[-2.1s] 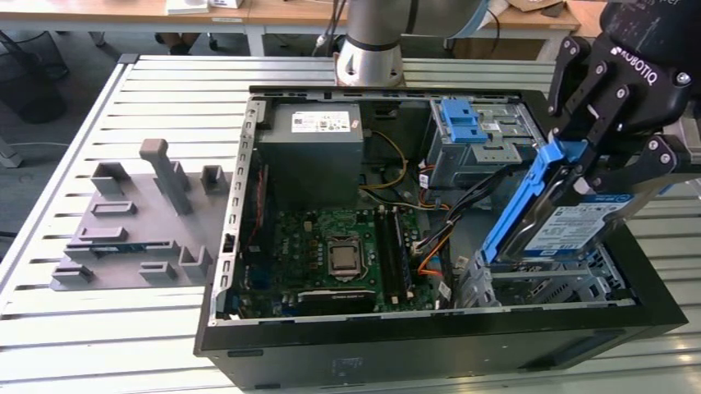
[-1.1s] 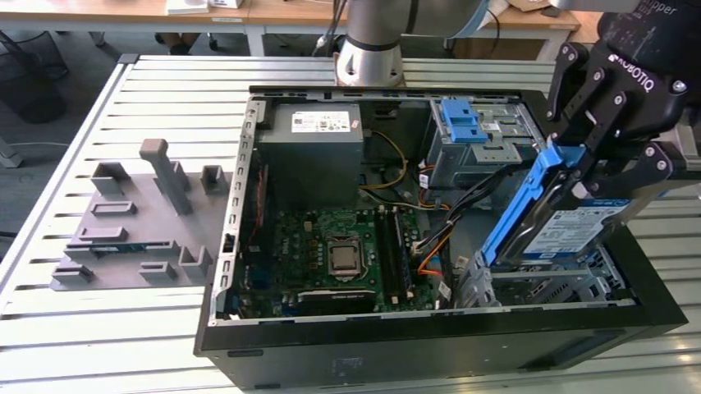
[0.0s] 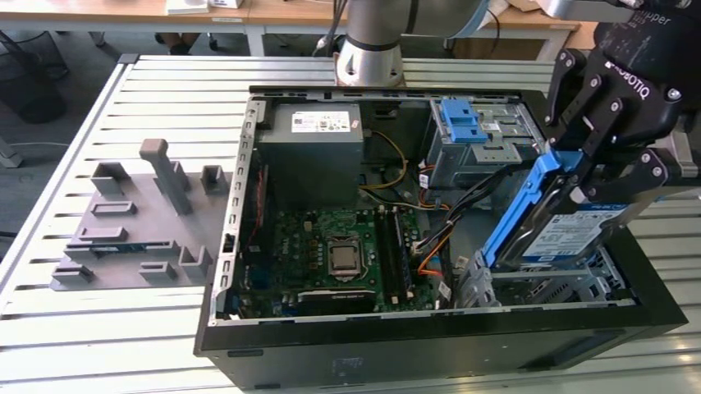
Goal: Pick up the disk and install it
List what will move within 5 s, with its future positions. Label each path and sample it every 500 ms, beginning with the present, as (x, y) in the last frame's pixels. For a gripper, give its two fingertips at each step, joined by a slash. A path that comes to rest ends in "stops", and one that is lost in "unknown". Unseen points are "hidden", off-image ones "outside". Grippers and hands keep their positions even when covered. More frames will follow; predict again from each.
hard disk in blue caddy: (567, 213) (566, 215) (565, 217) (564, 218) (563, 220) (562, 222) (561, 223) (559, 225) (558, 227) stops
gripper: (546, 182)/(559, 207) (545, 184)/(557, 209) (544, 186)/(556, 211) (543, 187)/(556, 212) (542, 189)/(554, 214) (541, 191)/(553, 216) (540, 192)/(552, 217) (539, 194)/(551, 219) (537, 196)/(549, 221) (536, 199)/(547, 223) (534, 201)/(546, 225)

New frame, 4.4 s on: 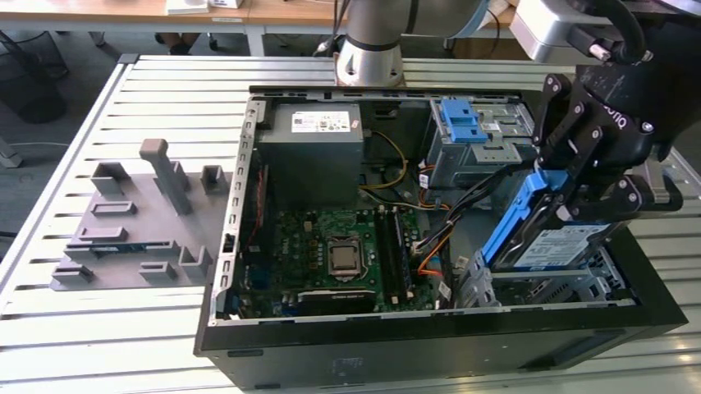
hard disk in blue caddy: (556, 229) (555, 231) (553, 233) (552, 235) (551, 237) (550, 239) (549, 240) (548, 242) stops
gripper: (536, 198)/(548, 223) (535, 201)/(546, 225) (533, 203)/(544, 227) (531, 205)/(543, 229) (530, 207)/(541, 231) (529, 209)/(540, 233) (527, 211)/(538, 235) (526, 213)/(537, 237) (525, 215)/(535, 238) stops

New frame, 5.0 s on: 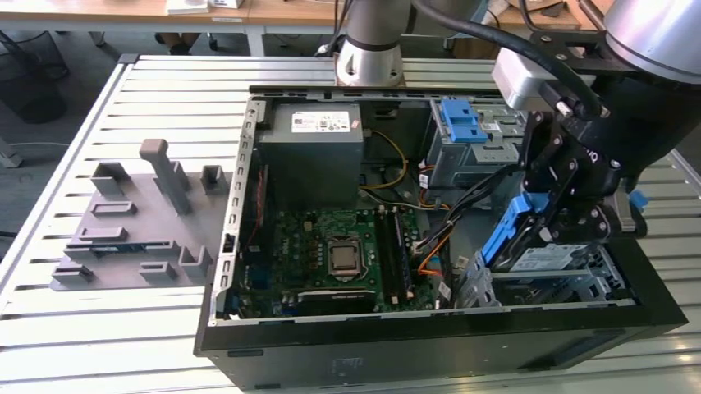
hard disk in blue caddy: (544, 246) (543, 248) (541, 249) (540, 251) (539, 253) (538, 254) (537, 256) stops
gripper: (523, 218)/(533, 241) (522, 219)/(532, 243) (520, 221)/(530, 244) (519, 223)/(529, 246) (518, 224)/(528, 248) (517, 226)/(526, 250) (516, 228)/(525, 251) stops

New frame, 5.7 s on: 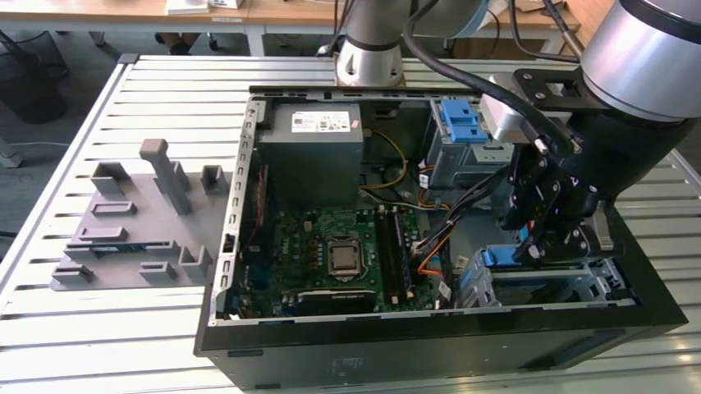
gripper: (512, 228)/(524, 258) (512, 229)/(524, 258) (514, 235)/(521, 252) (517, 242)/(518, 245) (517, 243)/(517, 244) (517, 244)/(517, 244) (520, 244)/(520, 244) (526, 243)/(527, 244) (534, 243)/(535, 244) (536, 241)/(536, 241) (540, 238)/(540, 239)

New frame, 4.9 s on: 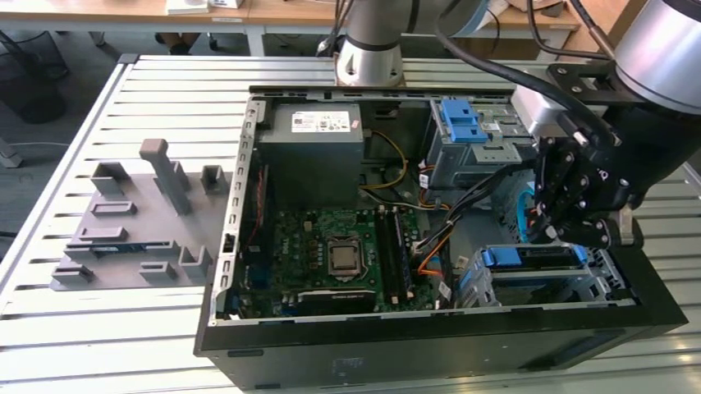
gripper: (538, 239)/(539, 239) (545, 236)/(545, 237) (547, 233)/(547, 233) (549, 227)/(549, 228) (549, 220)/(552, 225) (549, 215)/(554, 226) (550, 216)/(555, 227) (551, 216)/(556, 227) (553, 217)/(559, 228) (556, 217)/(562, 228) (557, 220)/(560, 225)

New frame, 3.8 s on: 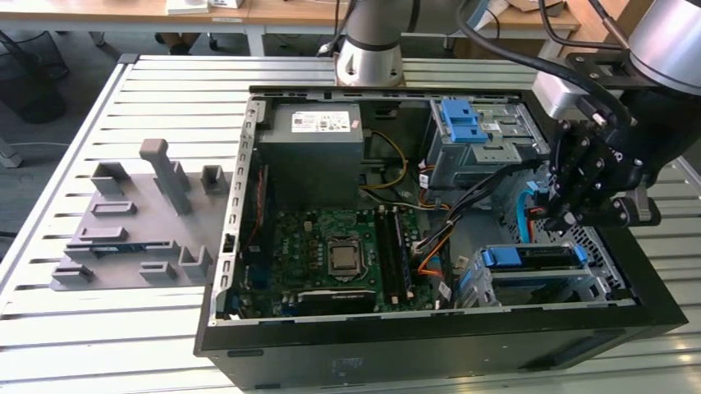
gripper: (552, 217)/(558, 228) (555, 217)/(560, 228) (557, 220)/(560, 225) (558, 220)/(560, 225) (560, 220)/(562, 225) (560, 221)/(563, 226) (562, 227)/(564, 232) (562, 233)/(565, 238) stops

